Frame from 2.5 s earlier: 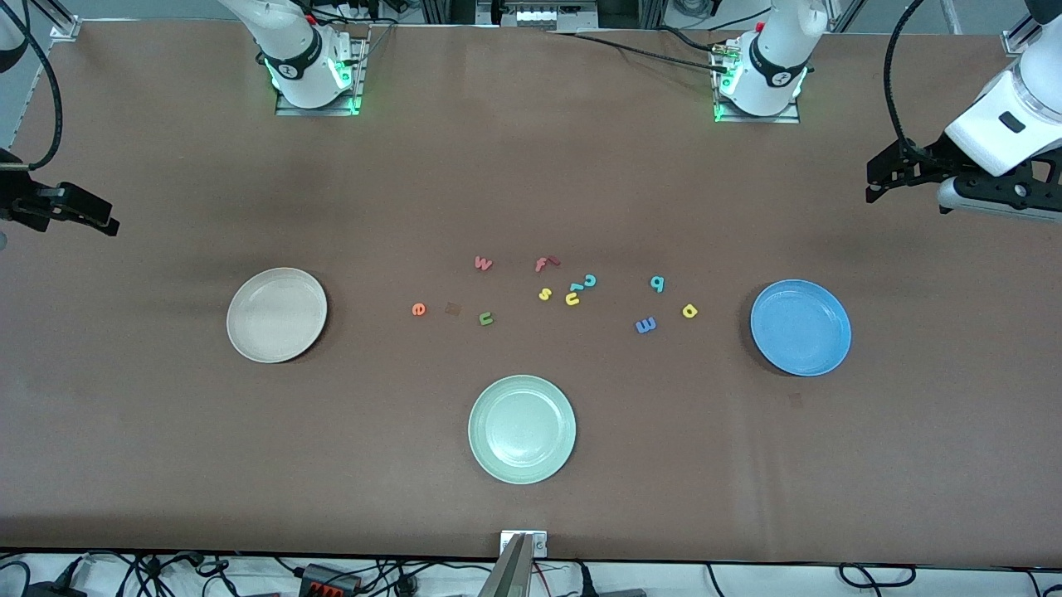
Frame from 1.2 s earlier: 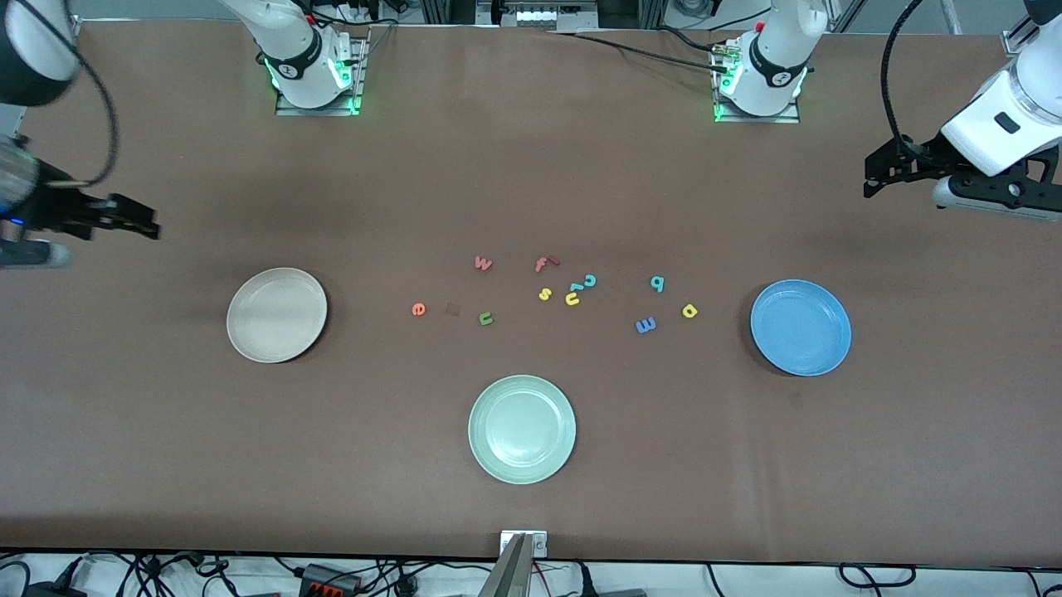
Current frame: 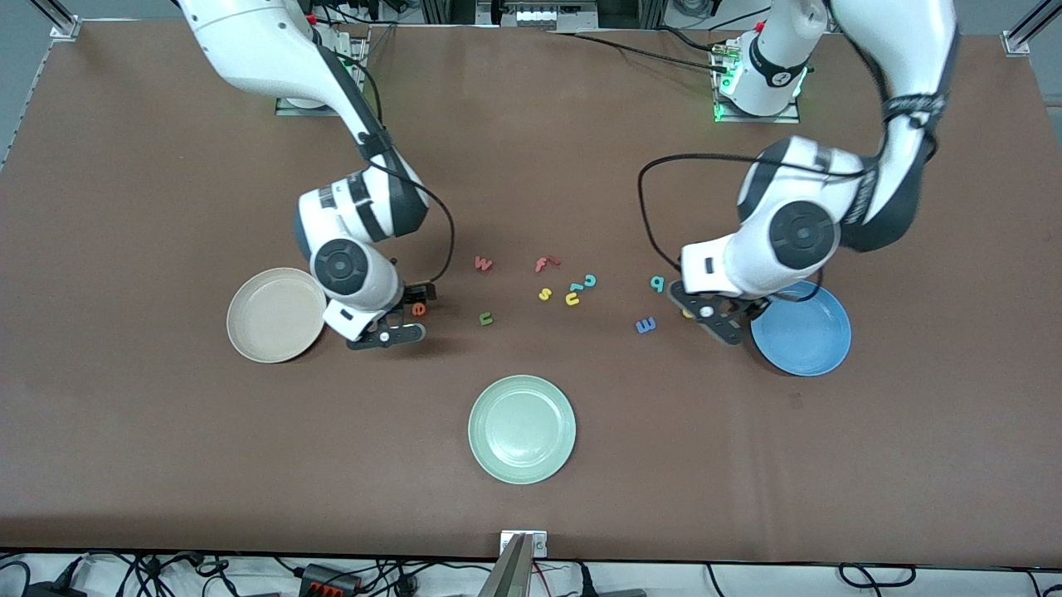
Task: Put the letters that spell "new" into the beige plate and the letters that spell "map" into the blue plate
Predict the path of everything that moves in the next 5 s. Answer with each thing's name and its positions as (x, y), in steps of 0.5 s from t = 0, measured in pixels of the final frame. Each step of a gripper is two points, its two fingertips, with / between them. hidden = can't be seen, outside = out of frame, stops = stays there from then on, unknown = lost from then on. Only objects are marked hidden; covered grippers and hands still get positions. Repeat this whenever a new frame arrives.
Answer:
orange letter e: (418, 308) hidden hidden hidden hidden hidden hidden hidden (295, 317) stops
blue letter m: (645, 325) (645, 325) hidden hidden hidden hidden hidden hidden (772, 333) stops
robot's left gripper: (693, 271)/(733, 304) (631, 293)/(656, 331) (634, 305)/(648, 342) (642, 316)/(650, 338) (646, 323)/(651, 334) (738, 320)/(746, 332) (774, 318)/(787, 332) (729, 302)/(764, 333) (682, 300)/(715, 327) (677, 299)/(704, 327) (688, 312)/(698, 323)
robot's right gripper: (376, 306)/(420, 299) (398, 305)/(437, 307) (404, 309)/(432, 311) (414, 310)/(428, 311) (390, 319)/(402, 320) (282, 303)/(296, 304) (256, 305)/(287, 307) (351, 308)/(396, 306) (411, 320)/(450, 317) (447, 320)/(482, 315) (468, 319)/(500, 315)

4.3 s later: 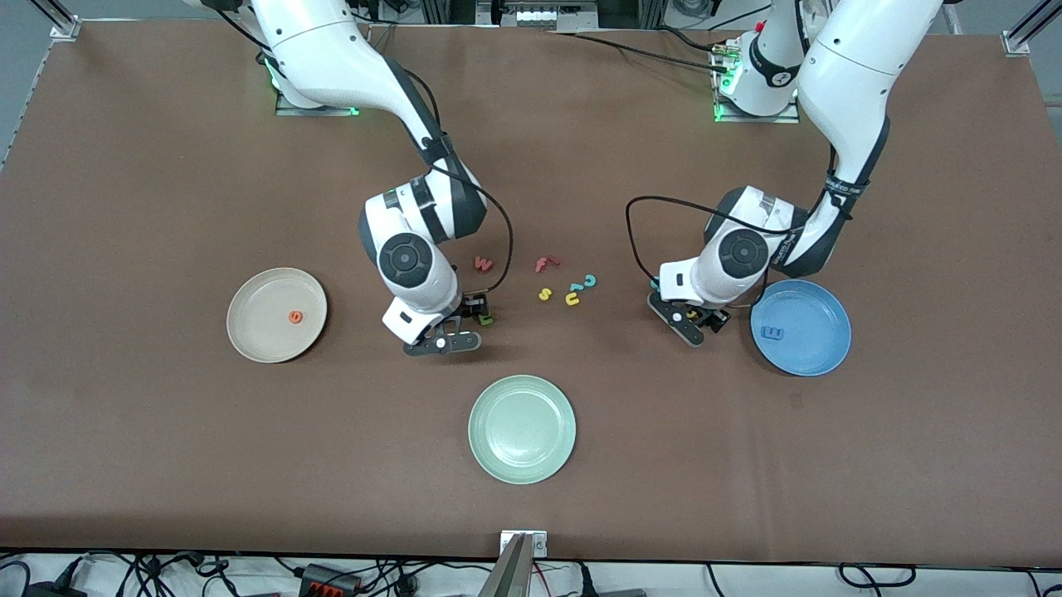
green letter n: (486, 318) hidden hidden hidden hidden (337, 330) (335, 330) (335, 330) (335, 330) hidden hidden
robot's left gripper: (670, 293)/(701, 322) (683, 307)/(700, 325) (696, 311)/(705, 320) (769, 308)/(781, 316) (790, 311)/(803, 318) (748, 296)/(783, 320) (690, 278)/(734, 296) (686, 280)/(730, 296) (657, 284)/(700, 298) (645, 277)/(676, 290) (645, 279)/(668, 288)
robot's right gripper: (436, 321)/(473, 317) (461, 318)/(494, 314) (472, 319)/(499, 315) (476, 322)/(488, 321) (403, 328)/(417, 329) (286, 306)/(301, 307) (288, 298)/(303, 298) (292, 305)/(307, 305) (315, 308)/(330, 307) (305, 333)/(336, 329) (320, 343)/(362, 327)

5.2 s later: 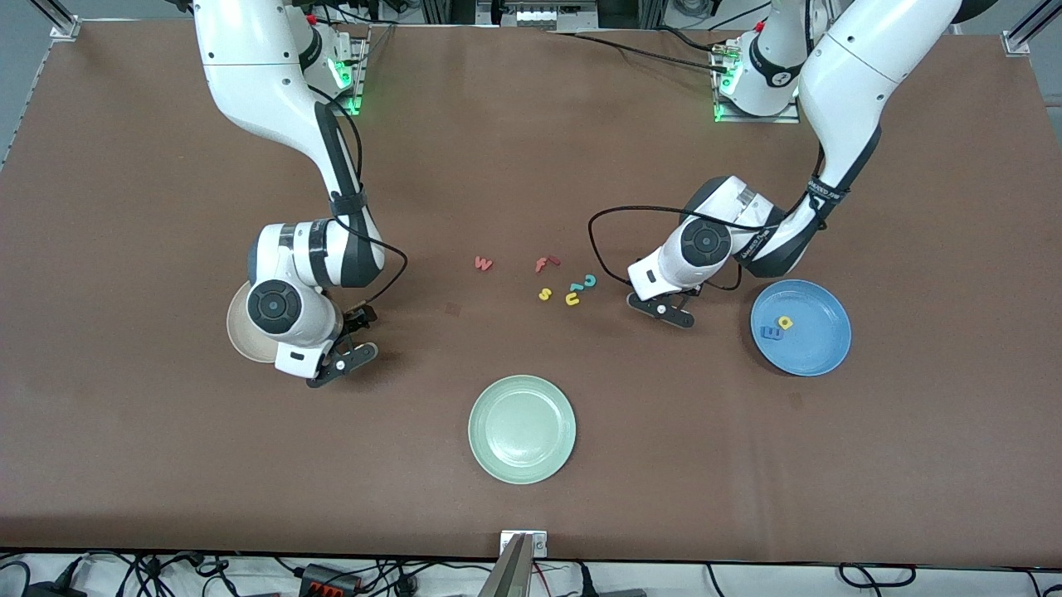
robot's left gripper: (652, 283)/(665, 288) (682, 284)/(694, 289) (791, 315)/(803, 322) (775, 309)/(810, 330) (787, 304)/(834, 330) (837, 295)/(897, 312) (874, 282)/(938, 287) (878, 228)/(942, 230) (868, 225)/(933, 228) (849, 216)/(915, 222) (855, 213)/(922, 219)
robot's right gripper: (324, 346)/(364, 325) (352, 343)/(389, 318) (420, 311)/(459, 293) (456, 293)/(484, 262) (470, 274)/(493, 241) (464, 277)/(487, 245) (471, 277)/(490, 249) (472, 277)/(490, 251) (475, 277)/(490, 255) (472, 277)/(479, 268) (382, 314)/(392, 307)

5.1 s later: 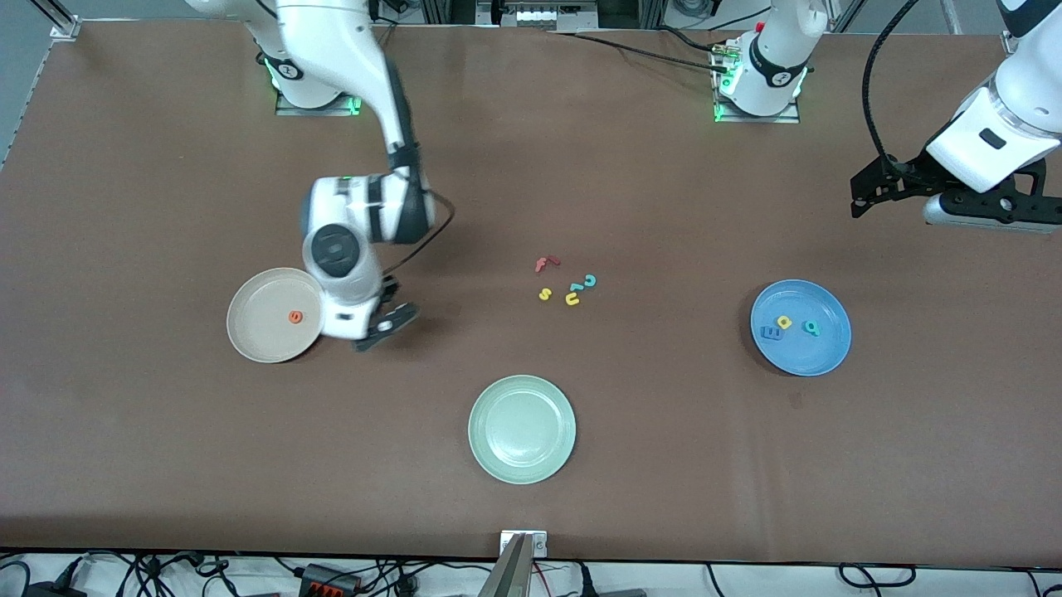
robot's right gripper: (362, 317)/(373, 310) (253, 311)/(265, 306) (256, 311)/(268, 307) (254, 333)/(292, 316) (312, 350)/(336, 311) (328, 362)/(341, 319) (326, 353)/(337, 312) (331, 349)/(338, 313) (332, 346)/(337, 318) (332, 344)/(335, 326) (336, 345)/(337, 333)

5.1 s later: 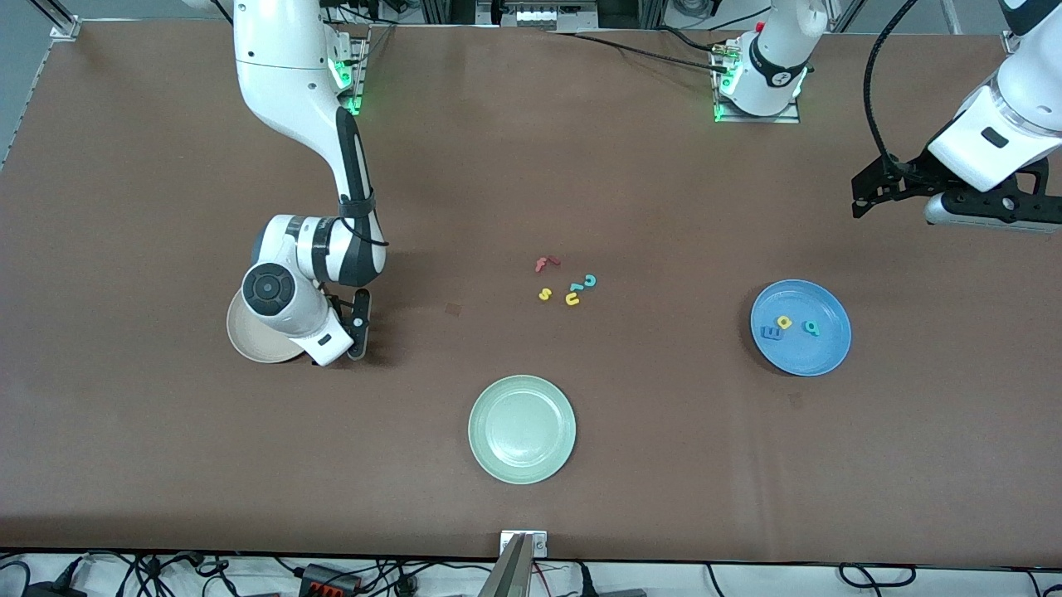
robot's right gripper: (337, 346)/(338, 334) (335, 356)/(337, 344) (280, 331)/(285, 319) (275, 308)/(284, 289) (235, 334)/(262, 294) (225, 344)/(259, 307) (244, 338)/(287, 312) (233, 321)/(284, 310) (203, 308)/(257, 307) (177, 301)/(233, 302) (66, 277)/(124, 286)

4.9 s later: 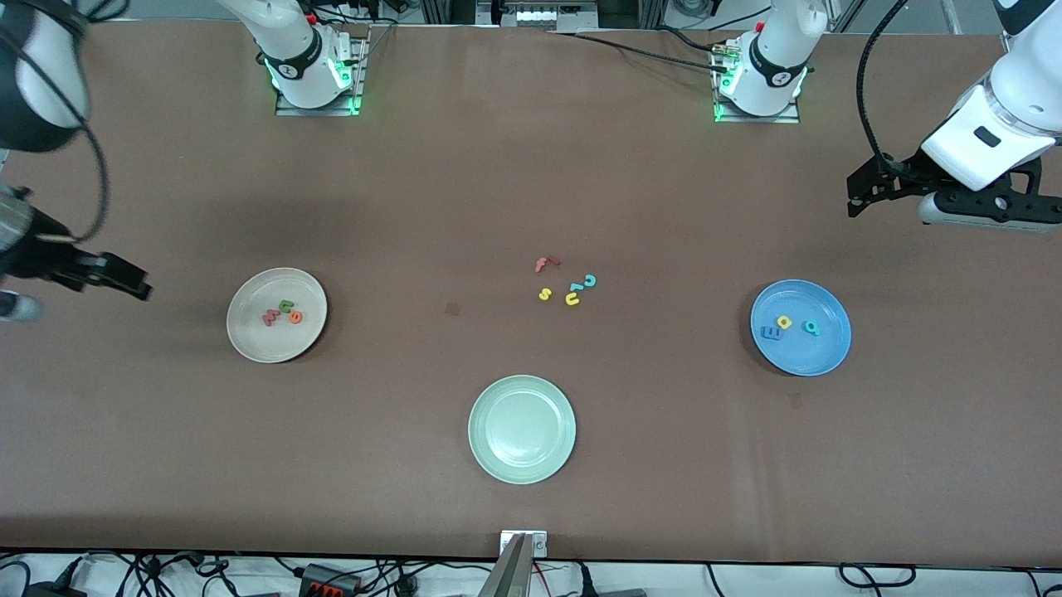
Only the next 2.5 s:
robot's right gripper: (90, 288)/(148, 296) (23, 239)/(85, 247) (37, 218)/(99, 226) (47, 210)/(110, 216) stops

